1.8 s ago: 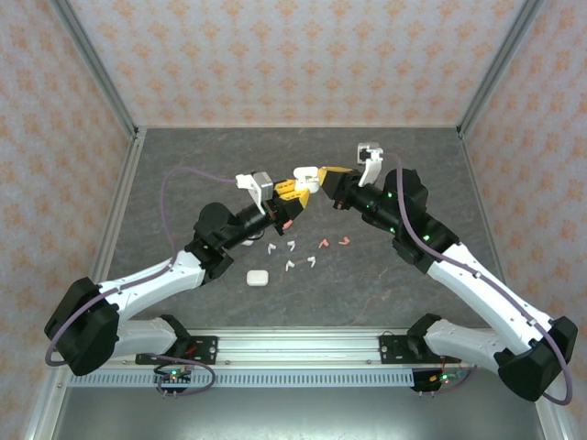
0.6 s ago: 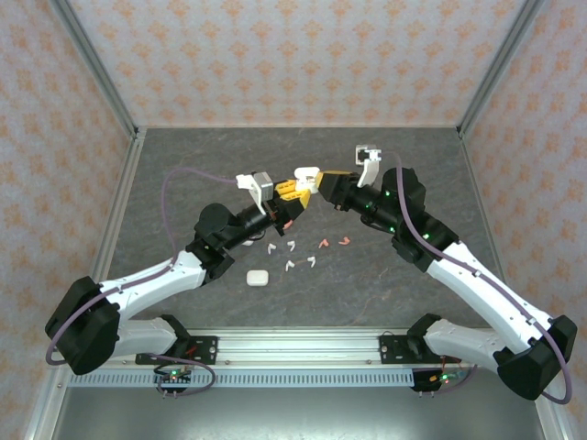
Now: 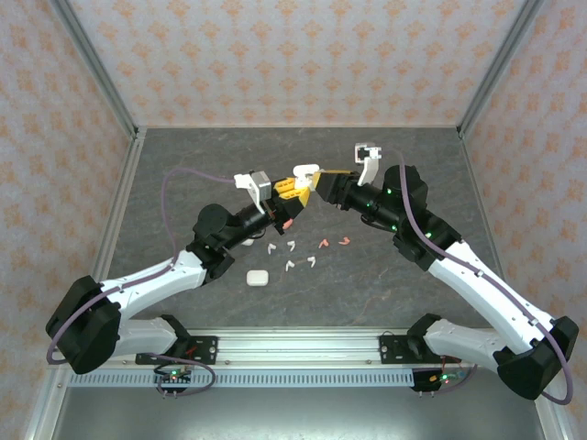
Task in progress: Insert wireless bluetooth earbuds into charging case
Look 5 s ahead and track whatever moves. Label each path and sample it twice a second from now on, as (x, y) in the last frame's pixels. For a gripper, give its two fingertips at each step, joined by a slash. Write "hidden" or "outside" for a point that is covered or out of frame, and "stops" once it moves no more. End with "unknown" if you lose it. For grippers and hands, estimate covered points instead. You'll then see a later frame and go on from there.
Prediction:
robot's right gripper: (311, 180)/(320, 175) (308, 177)/(323, 170) (308, 181)/(324, 172) (309, 179)/(323, 172) (306, 183)/(320, 176) (307, 182)/(320, 175) (308, 183)/(320, 177) (308, 183)/(320, 176) (307, 183)/(319, 176) (302, 185)/(313, 178) (316, 178)/(332, 166)

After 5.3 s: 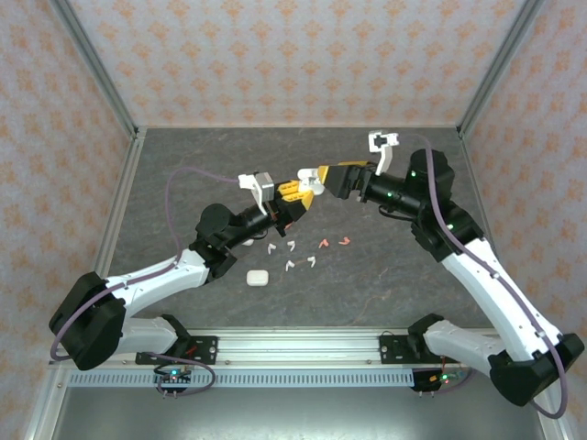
white charging case: (311, 181) (314, 185) (317, 188) (319, 189) (330, 185) (333, 191) (335, 198) (335, 199) (335, 199) hidden hidden
robot's left gripper: (311, 189)/(314, 193) (316, 190)/(318, 195) (319, 192)/(320, 197) (318, 192)/(321, 196) (330, 185)/(334, 187) (336, 193)/(340, 193) (332, 197)/(342, 197) (306, 178)/(321, 179) (247, 183)/(274, 184) (208, 204)/(238, 198) (202, 209)/(231, 201)
robot's right gripper: (317, 179)/(334, 166) (308, 184)/(317, 173) (317, 188)/(326, 172) (342, 175)/(372, 169) (373, 186)/(409, 189) (376, 194)/(413, 195) (376, 195)/(413, 195) (357, 205)/(393, 199) (315, 221)/(345, 208) (279, 231)/(300, 211) (273, 233)/(287, 217)

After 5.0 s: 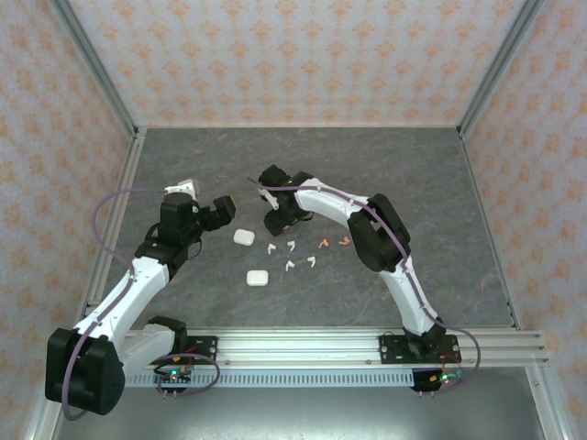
pink charging case: (282, 220) hidden (291, 202) (299, 202) (298, 201) (298, 201) (297, 198) (291, 190) stops
robot's left gripper: (202, 209)/(231, 201) (202, 210)/(231, 203) (222, 201)/(244, 199) (270, 194)/(283, 200) (288, 204)/(297, 208) (296, 205)/(299, 206) (293, 201)/(295, 202) (289, 196)/(291, 199) stops
robot's right gripper: (273, 232)/(287, 217) (276, 229)/(284, 220) (288, 216)/(297, 205) (298, 213)/(305, 198) (294, 213)/(300, 198) (294, 213)/(300, 197) (304, 217)/(321, 185) (308, 211)/(322, 190) (301, 197)/(311, 177) (297, 186)/(307, 169) (297, 176)/(308, 161)

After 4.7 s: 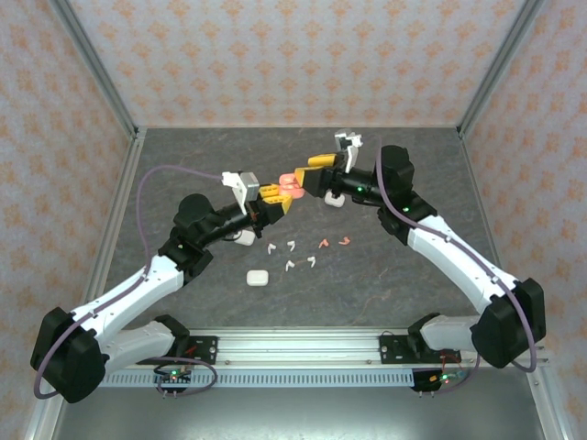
pink charging case: (292, 186) (287, 191) (283, 196) (283, 201) (283, 201) (285, 201) (288, 201) (295, 201) (303, 203) stops
pink earbud: (324, 243) (324, 243) (324, 243) (324, 243) (324, 243) (322, 242) (324, 225) (326, 203) (316, 197) (302, 200) (299, 200)
robot's left gripper: (290, 194)/(292, 198) (289, 197)/(292, 202) (280, 207)/(283, 211) (280, 210)/(283, 214) (280, 210)/(282, 214) (282, 210)/(285, 215) (284, 209)/(286, 214) (291, 208)/(293, 212) (301, 212)/(303, 216) stops
robot's right gripper: (295, 180)/(306, 163) (308, 172)/(320, 159) (320, 205)/(334, 202) (318, 235)/(329, 233) (317, 243)/(326, 241) (318, 244)/(324, 243) (320, 236)/(323, 235) (335, 200)/(338, 197) (314, 193)/(317, 189) (304, 202)/(307, 197) (299, 204)/(302, 199)

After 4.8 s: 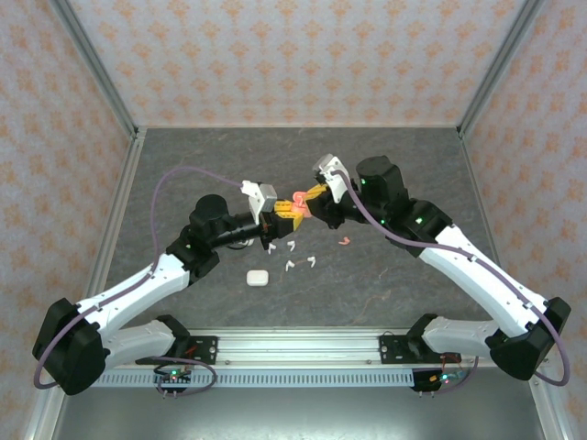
pink charging case: (304, 204) (304, 204) (304, 204) (294, 203) (287, 204) stops
pink earbud: (299, 200) hidden hidden (285, 203) (282, 206) stops
robot's left gripper: (302, 212)/(303, 216) (302, 212)/(304, 216) (302, 211)/(304, 216) (290, 208)/(292, 213) (283, 214)/(286, 219) stops
robot's right gripper: (302, 202)/(304, 197) (297, 206)/(300, 201) (292, 203)/(300, 186) (339, 174)/(358, 171) (337, 226)/(359, 226) (332, 240)/(352, 237) (335, 242)/(352, 239) (341, 248)/(355, 245) (338, 247)/(352, 245) (337, 239)/(348, 238) (340, 239)/(346, 238)

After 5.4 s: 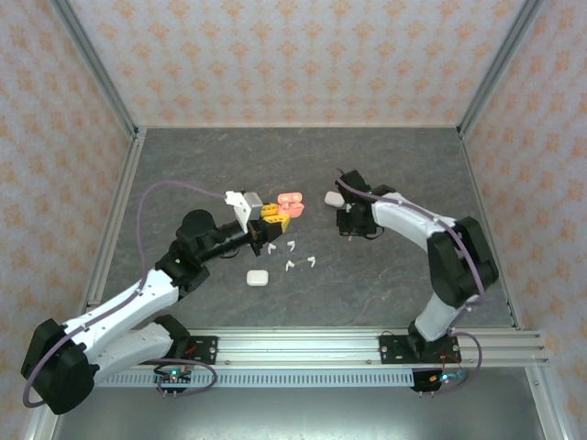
pink charging case: (291, 204) (295, 190) (301, 178) (304, 179) (304, 179) (304, 179) (304, 179) (306, 180) (308, 182) (309, 186) (309, 189)
pink earbud: (285, 206) (290, 191) (296, 179) (298, 180) (298, 180) (298, 180) (299, 180) hidden hidden hidden hidden
pink earbud: (349, 236) hidden (311, 174) (311, 174) (309, 178) (308, 179) (309, 180) hidden hidden hidden hidden
robot's left gripper: (288, 213)/(290, 218) (294, 198)/(297, 202) (301, 187)/(303, 191) (303, 188)/(305, 191) (303, 187)/(305, 191) (303, 188)/(306, 192) (303, 188)/(306, 192) (306, 191)/(308, 195) stops
robot's right gripper: (341, 232)/(347, 231) (334, 182)/(340, 180) (312, 173)/(317, 169) (311, 170)/(316, 166) (308, 174)/(312, 170) (306, 181)/(312, 175) (310, 178)/(327, 163) (304, 190)/(322, 170) (298, 191)/(311, 170) (307, 195)/(319, 170) (339, 178)/(374, 168)

